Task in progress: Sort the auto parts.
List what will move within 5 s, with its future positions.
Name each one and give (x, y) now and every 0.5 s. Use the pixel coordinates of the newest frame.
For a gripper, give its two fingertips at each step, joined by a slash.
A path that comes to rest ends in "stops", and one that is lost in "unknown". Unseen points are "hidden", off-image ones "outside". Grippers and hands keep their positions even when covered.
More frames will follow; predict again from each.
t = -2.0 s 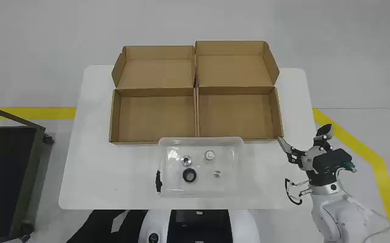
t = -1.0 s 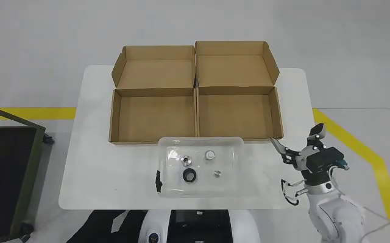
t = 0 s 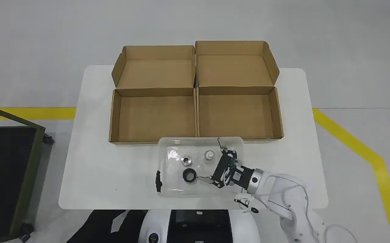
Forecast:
small white dropper bottle: (210, 156) (210, 156) (207, 156) (201, 154) (195, 153) (207, 140) (218, 128) (220, 122) (221, 115) (221, 112) (218, 114)
robot's right gripper: (197, 180)/(216, 140) (198, 178)/(214, 143) (201, 167)/(211, 148) (202, 161)/(207, 151) (192, 158)/(197, 146) (205, 138)/(210, 124) (218, 134)/(222, 119) (213, 129)/(218, 117) (217, 114)/(224, 106) (214, 112)/(222, 105) (209, 112)/(215, 106)

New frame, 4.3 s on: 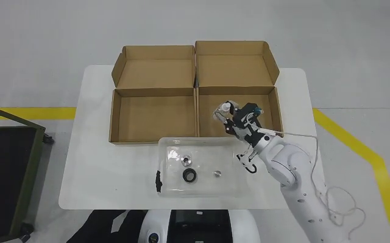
small white dropper bottle: (222, 112) (219, 113) (217, 115) stops
yellowish vial with silver cap: (217, 174) (217, 174) (217, 174) (217, 174) hidden hidden hidden hidden hidden (196, 151) (190, 141)
robot's right gripper: (217, 112)/(224, 105) (210, 112)/(216, 106) (206, 117)/(217, 107) (205, 131)/(231, 101) (203, 179)/(217, 137) (212, 185)/(223, 145) (215, 183)/(221, 157) (214, 181)/(217, 165) (212, 170)/(213, 166) (195, 153)/(196, 149) (190, 144)/(191, 139)

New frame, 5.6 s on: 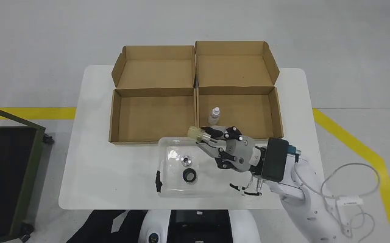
yellowish vial with silver cap: (199, 134) (200, 131) (231, 117) (231, 118) (232, 118) hidden hidden (239, 135) stops
robot's right gripper: (199, 138)/(201, 133) (201, 134)/(203, 129) (228, 119)/(230, 116) (232, 117)/(234, 115) (232, 119)/(233, 116) (221, 124)/(235, 102) (218, 130)/(240, 94) (197, 162)/(213, 119) (194, 177)/(205, 134) (190, 184)/(199, 143) (188, 191)/(196, 151)

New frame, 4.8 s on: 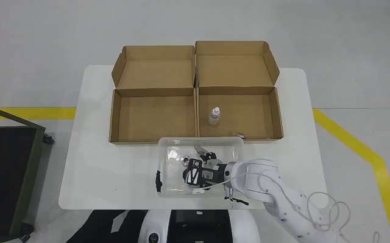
dark metal cylindrical sleeve: (190, 176) (190, 172) (190, 169) (191, 166) (192, 165) (192, 163) (190, 161) (187, 155) (185, 134) (196, 108) (204, 98)
robot's right gripper: (188, 188)/(197, 148) (188, 192)/(196, 152) (186, 186)/(191, 161) (190, 173)/(196, 154) (189, 180)/(198, 149) (187, 172)/(192, 155) (188, 169)/(193, 153) (180, 170)/(186, 151) (176, 145)/(184, 123) (187, 115)/(200, 89) (199, 107)/(213, 81)

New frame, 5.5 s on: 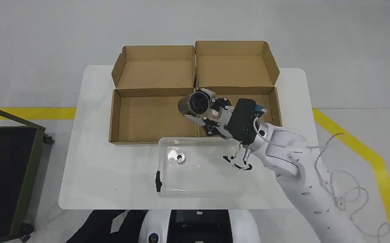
dark metal cylindrical sleeve: (194, 104) (179, 114) (180, 115) (180, 119) (181, 121) (182, 123) stops
robot's right gripper: (185, 114)/(196, 93) (172, 122)/(180, 105) (175, 123)/(182, 109) (176, 126)/(183, 113) (175, 128)/(181, 115) (175, 129)/(183, 112) (168, 129)/(178, 104) (166, 162)/(173, 133) (175, 169)/(181, 144) (175, 170)/(181, 146) (175, 164)/(178, 151)

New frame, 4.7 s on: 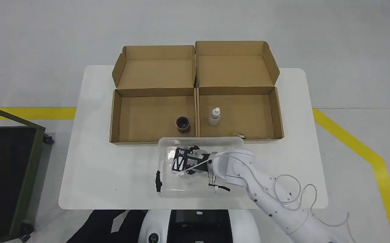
silver metal bushing: hidden hidden hidden hidden (196, 123) (199, 121) (187, 124) (170, 125) hidden hidden hidden
robot's right gripper: (176, 167)/(180, 147) (174, 163)/(176, 153) (171, 161)/(174, 151) (174, 144)/(179, 131) (191, 129)/(198, 113) (203, 125)/(212, 109) (180, 127)/(187, 114) (163, 128)/(168, 117) (159, 126)/(162, 116) (156, 127)/(159, 118) (157, 128)/(159, 119)

